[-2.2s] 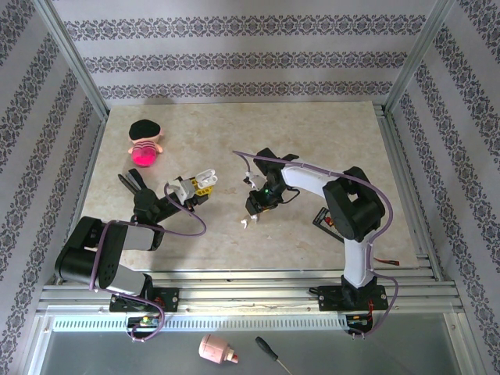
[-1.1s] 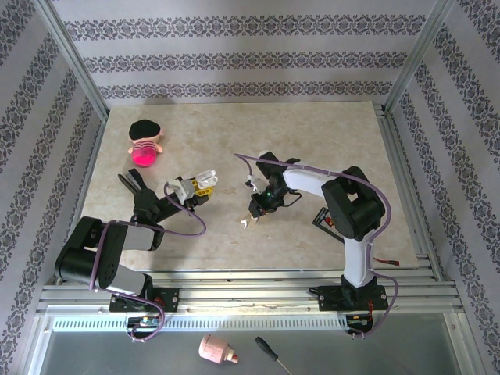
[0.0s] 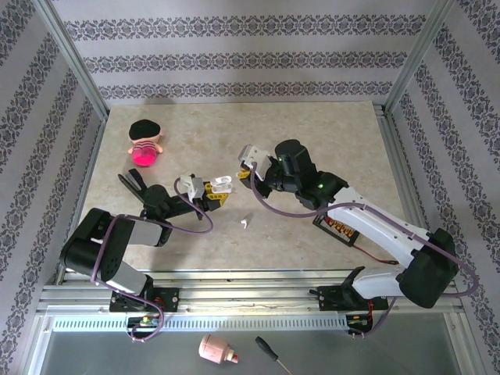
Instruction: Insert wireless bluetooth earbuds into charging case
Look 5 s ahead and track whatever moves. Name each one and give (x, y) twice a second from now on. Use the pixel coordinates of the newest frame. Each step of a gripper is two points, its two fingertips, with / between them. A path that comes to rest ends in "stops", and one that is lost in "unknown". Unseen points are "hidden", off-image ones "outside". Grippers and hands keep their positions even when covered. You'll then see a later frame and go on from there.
white earbud charging case: (221, 184) (222, 185) (222, 185) (222, 184) (218, 182) (212, 180) stops
white wireless earbud: (238, 174) (225, 182) (223, 182) (224, 183) (220, 183) (213, 181) stops
robot's left gripper: (226, 189)/(228, 194) (228, 190)/(229, 195) (228, 190)/(229, 195) (229, 189)/(230, 194) (222, 186)/(224, 190) (216, 182)/(218, 186) stops
robot's right gripper: (238, 173)/(240, 170) (226, 181)/(227, 179) (228, 181)/(228, 178) (228, 187)/(231, 176) (241, 189)/(252, 168) (244, 208)/(257, 204) (235, 219)/(247, 215) (237, 222)/(245, 219) (243, 222)/(246, 220) (250, 219)/(254, 218) (259, 217)/(259, 217)

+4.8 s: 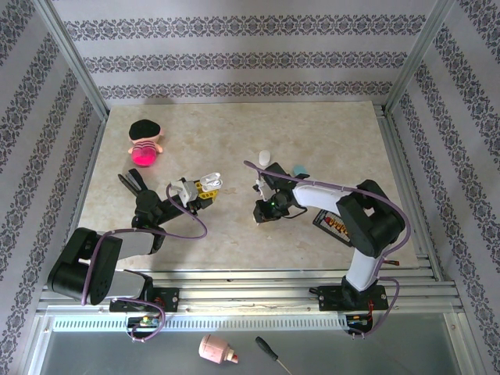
white earbud charging case: (211, 182) (211, 182) (202, 173) (199, 172) (199, 172) (199, 172) (199, 172) (199, 172) (201, 174) (204, 175) (208, 177)
white wireless earbud: (212, 184) (212, 184) (205, 173) (202, 173) (202, 173) (202, 173) (202, 173) (203, 173) (204, 175) hidden hidden
white wireless earbud: (256, 222) (223, 207) (223, 208) (223, 208) (223, 208) (222, 210) (221, 212) (221, 212) (227, 211) hidden hidden
robot's left gripper: (215, 185)/(218, 189) (216, 185)/(218, 189) (206, 175)/(209, 179) (203, 174)/(206, 178) (203, 174)/(206, 178) (203, 174)/(206, 178) (203, 174)/(207, 178) (203, 174)/(207, 178) (204, 175)/(207, 179) (214, 183)/(216, 187) (217, 186)/(219, 190)
robot's right gripper: (256, 218)/(258, 217) (259, 218)/(262, 218) (239, 207)/(250, 205) (222, 200)/(229, 201) (218, 203)/(224, 203) (217, 204)/(222, 204) (217, 206)/(222, 205) (218, 208)/(222, 206) (225, 207)/(227, 206) (234, 177)/(236, 175) (221, 173)/(223, 170)

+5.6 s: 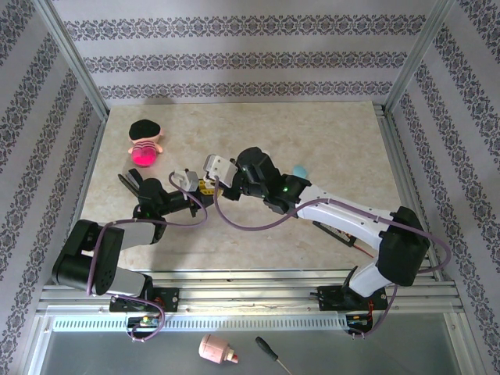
white earbud charging case: (213, 179) (213, 177) (213, 177) (213, 177) (215, 184) (216, 185) (216, 187) (216, 187) (216, 189) (216, 191) (218, 195)
white wireless earbud: hidden hidden hidden (217, 178) (220, 185) (220, 187) (220, 188) (220, 187) hidden hidden hidden
robot's left gripper: (219, 186)/(220, 190) (219, 183)/(221, 187) (219, 183)/(221, 187) (219, 182)/(221, 187) (219, 187)/(221, 192) (220, 188)/(222, 193) (220, 189)/(222, 194) (220, 188)/(222, 193) (220, 187)/(222, 192) (222, 191)/(223, 196) (223, 196)/(224, 201)
robot's right gripper: (210, 175)/(211, 172) (208, 177)/(208, 175) (206, 180)/(209, 174) (216, 176)/(224, 160) (219, 157)/(234, 147) (215, 167)/(229, 159) (218, 175)/(232, 165) (223, 178)/(235, 166) (219, 178)/(232, 167) (226, 208)/(226, 187) (222, 202)/(220, 186)

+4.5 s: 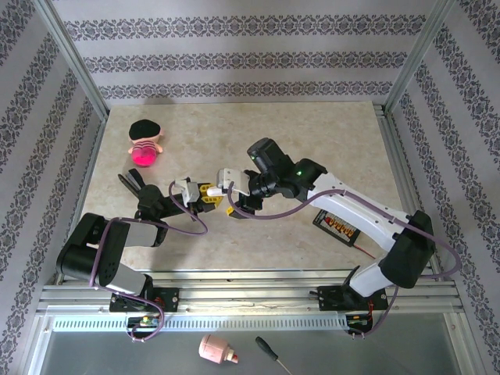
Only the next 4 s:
white earbud charging case: (216, 191) (218, 195) (218, 196) (233, 173) (244, 173) (243, 183) stops
robot's left gripper: (222, 191)/(223, 196) (223, 196)/(224, 201) (223, 196)/(224, 202) (213, 179)/(223, 202) (208, 177)/(222, 203) (202, 179)/(219, 202) (182, 173)/(206, 189) (160, 177)/(186, 184) (152, 168)/(178, 170)
robot's right gripper: (226, 208)/(226, 187) (222, 202)/(220, 186) (221, 197)/(221, 191) (235, 173)/(237, 170) (242, 174)/(245, 174) (240, 178)/(249, 181) (270, 155)/(292, 153) (327, 173)/(354, 174) (325, 169)/(352, 169)

